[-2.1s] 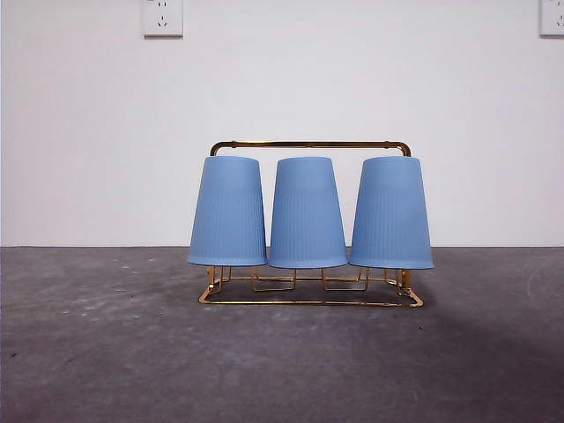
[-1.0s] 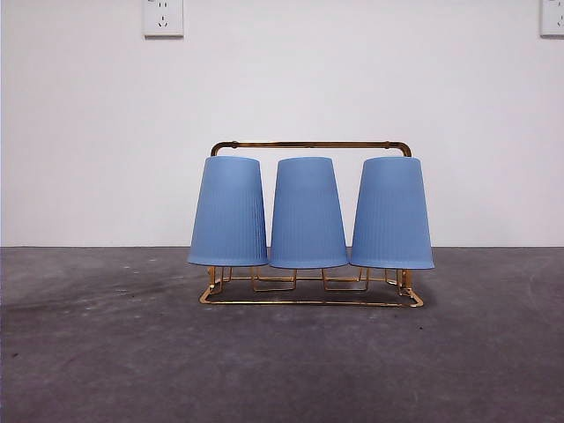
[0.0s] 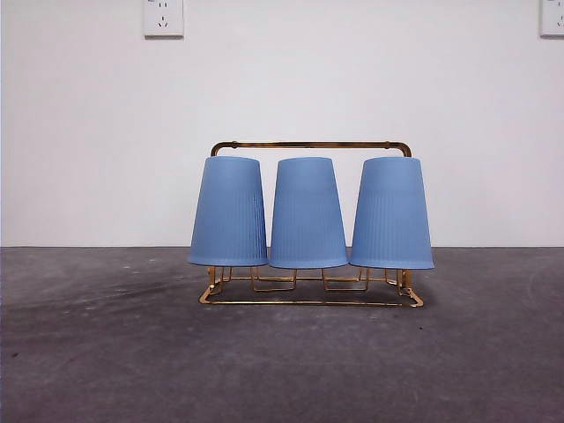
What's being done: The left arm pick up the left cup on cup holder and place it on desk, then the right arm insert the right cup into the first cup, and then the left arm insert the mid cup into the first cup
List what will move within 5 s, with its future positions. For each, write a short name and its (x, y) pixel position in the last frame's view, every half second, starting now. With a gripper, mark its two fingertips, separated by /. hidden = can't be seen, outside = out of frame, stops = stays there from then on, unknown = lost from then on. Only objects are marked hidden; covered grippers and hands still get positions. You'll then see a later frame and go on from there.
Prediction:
blue ribbed cup: (391, 212) (391, 212) (391, 212) (391, 212) (392, 212) (395, 202) (408, 129) (426, 54) (394, 85) (318, 186) (287, 265)
right gripper: outside outside outside (364, 98)/(432, 131) (359, 163)/(425, 177) (365, 169)/(425, 174) (381, 91)/(444, 102) (396, 28)/(461, 44) outside (267, 139)/(357, 155) (242, 207)/(332, 209)

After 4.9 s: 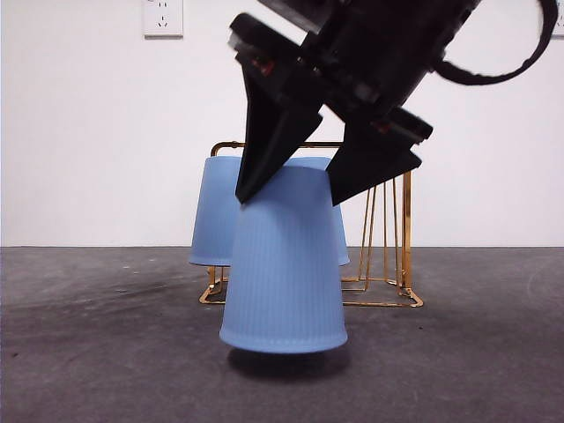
blue ribbed cup: (285, 260) (295, 282) (294, 293) stops
blue ribbed cup: (228, 211) (228, 211) (228, 211) (228, 211) (228, 211) (228, 211) (228, 211) (227, 211) (227, 197) (224, 136) (195, 50)
right gripper: (241, 202)/(331, 205) (247, 224)/(335, 220) (257, 104)/(344, 137) outside outside outside outside outside outside outside outside
left gripper: outside outside outside (170, 71)/(228, 8) (202, 133)/(262, 98) (205, 175)/(267, 158) (204, 186)/(263, 179) (204, 185)/(260, 183) (203, 171)/(258, 169) (194, 112)/(251, 106) outside

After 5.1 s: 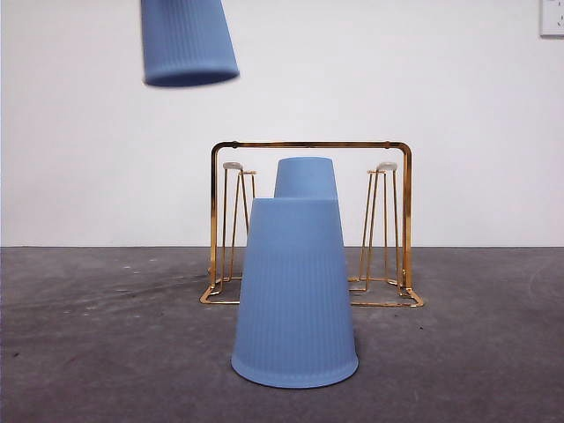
blue ribbed cup: (187, 31) (233, 11) (286, 56) (298, 132) (301, 181) (293, 259) stops
blue ribbed cup: (308, 213) (308, 213) (308, 213) hidden hidden (308, 213) (308, 213) (308, 213) (308, 213) (307, 213) (303, 197)
right gripper: outside outside outside outside outside outside outside (263, 39)/(347, 75) (262, 130)/(337, 141) (265, 166)/(332, 171) (276, 156)/(327, 157)
left gripper: outside outside (230, 11)/(323, 3) (255, 96)/(346, 85) (265, 142)/(353, 137) (283, 162)/(366, 132) outside outside outside outside outside

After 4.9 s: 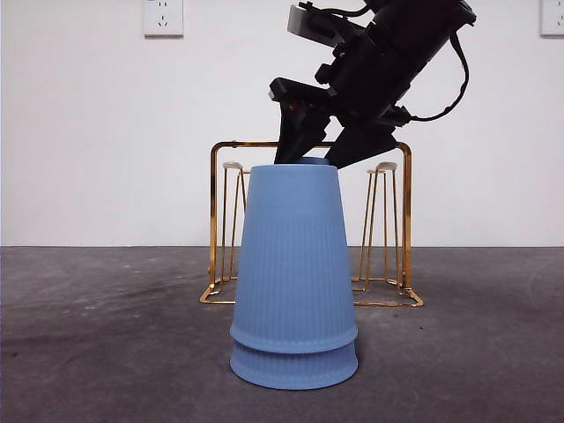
blue ribbed cup: (304, 212) (300, 158) (325, 74) (318, 39) (305, 58) (301, 113) (293, 187) (288, 222) stops
right gripper: (275, 173)/(327, 172) (277, 115)/(328, 119) (306, 21)/(361, 25) outside (269, 0)/(352, 17) (270, 42)/(352, 62) (259, 119)/(338, 129) (238, 139)/(331, 156) outside outside outside

